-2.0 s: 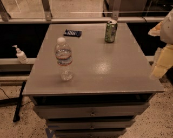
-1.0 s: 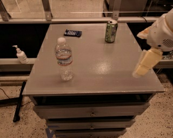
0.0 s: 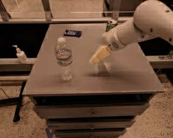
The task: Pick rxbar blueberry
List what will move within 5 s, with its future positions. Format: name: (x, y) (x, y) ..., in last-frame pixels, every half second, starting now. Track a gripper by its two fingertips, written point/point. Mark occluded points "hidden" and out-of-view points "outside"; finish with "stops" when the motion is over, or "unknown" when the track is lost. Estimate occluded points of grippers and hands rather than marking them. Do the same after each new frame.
robot gripper: (91, 62)/(104, 35) (79, 56)/(94, 33) (74, 54)/(91, 32) (72, 53)/(90, 32) (69, 51)/(88, 32) (68, 45)/(87, 28) (66, 41)/(85, 25) (66, 39)/(85, 24) (65, 39)/(84, 24) (65, 38)/(82, 25) (68, 35)/(76, 27)

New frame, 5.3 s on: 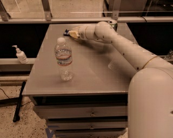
dark blue rxbar snack bar: (73, 33) (73, 33) (73, 33) (73, 33) (74, 33) (74, 33) (75, 33) (75, 33) (75, 33) (73, 34) (69, 35)
robot gripper: (69, 33)/(73, 29) (70, 32)/(73, 29) (70, 31)/(72, 29) (71, 32)/(73, 29) (72, 33)/(75, 30) (70, 37)/(84, 27) (69, 40)/(88, 25) (68, 39)/(87, 26) (67, 38)/(85, 26) (67, 37)/(79, 29) (68, 36)/(74, 31)

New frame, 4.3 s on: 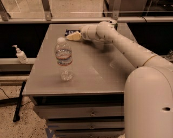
dark blue rxbar snack bar: (74, 33) (70, 34) stops
robot gripper: (67, 38)/(80, 28) (67, 36)/(75, 30) (68, 36)/(74, 31) (68, 36)/(74, 31) (68, 36)/(74, 31) (68, 36)/(74, 31) (68, 36)/(74, 31) (68, 36)/(76, 30) (68, 35)/(81, 28) (66, 33)/(87, 19) (64, 29)/(85, 14)

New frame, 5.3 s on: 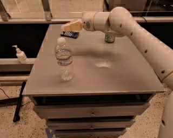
dark blue rxbar snack bar: (70, 34) (70, 34) (70, 34) (70, 34) (70, 34) (70, 34) (70, 34) (70, 34) (70, 34) (70, 35) (72, 37)
robot gripper: (62, 28)/(83, 13) (63, 31)/(83, 15) (63, 34)/(83, 18) (64, 36)/(83, 21) (64, 37)/(82, 23) (64, 39)/(82, 25) (64, 39)/(81, 26) (67, 35)/(75, 29) (68, 34)/(73, 30) (69, 31)/(73, 27) (69, 26)/(72, 23)

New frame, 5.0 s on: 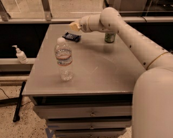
dark blue rxbar snack bar: (72, 37) (72, 37) (72, 37) (72, 37) (72, 37) (72, 37) (72, 37) (71, 37) (71, 37) (70, 36) (69, 33)
robot gripper: (69, 26)/(72, 23) (71, 26)/(73, 24) (72, 30)/(75, 27) (71, 34)/(78, 28) (68, 39)/(85, 26) (68, 41)/(85, 26) (68, 42)/(84, 28) (70, 40)/(78, 33) (71, 39)/(76, 34) (70, 37)/(75, 32) (69, 32)/(74, 27)

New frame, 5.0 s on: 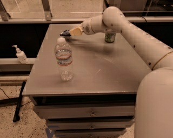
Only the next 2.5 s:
dark blue rxbar snack bar: (69, 33) (69, 31) (71, 29) (70, 26) (69, 23) (67, 21)
robot gripper: (69, 32)/(74, 27) (70, 29)/(74, 25) (71, 26)/(75, 22) (71, 21)/(74, 18) (70, 18)/(74, 15) (68, 16)/(72, 12)

